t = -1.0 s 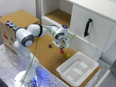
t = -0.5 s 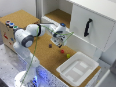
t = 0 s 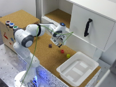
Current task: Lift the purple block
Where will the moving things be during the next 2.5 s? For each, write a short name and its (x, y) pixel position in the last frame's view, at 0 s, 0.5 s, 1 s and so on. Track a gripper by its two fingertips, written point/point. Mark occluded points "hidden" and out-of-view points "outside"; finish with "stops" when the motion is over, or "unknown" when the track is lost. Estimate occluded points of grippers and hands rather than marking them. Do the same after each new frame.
gripper: (61, 45)/(57, 41) (60, 43)/(56, 39) (55, 42)/(52, 38) (53, 44)/(52, 40) (52, 46)/(52, 42) (51, 46)/(51, 42)

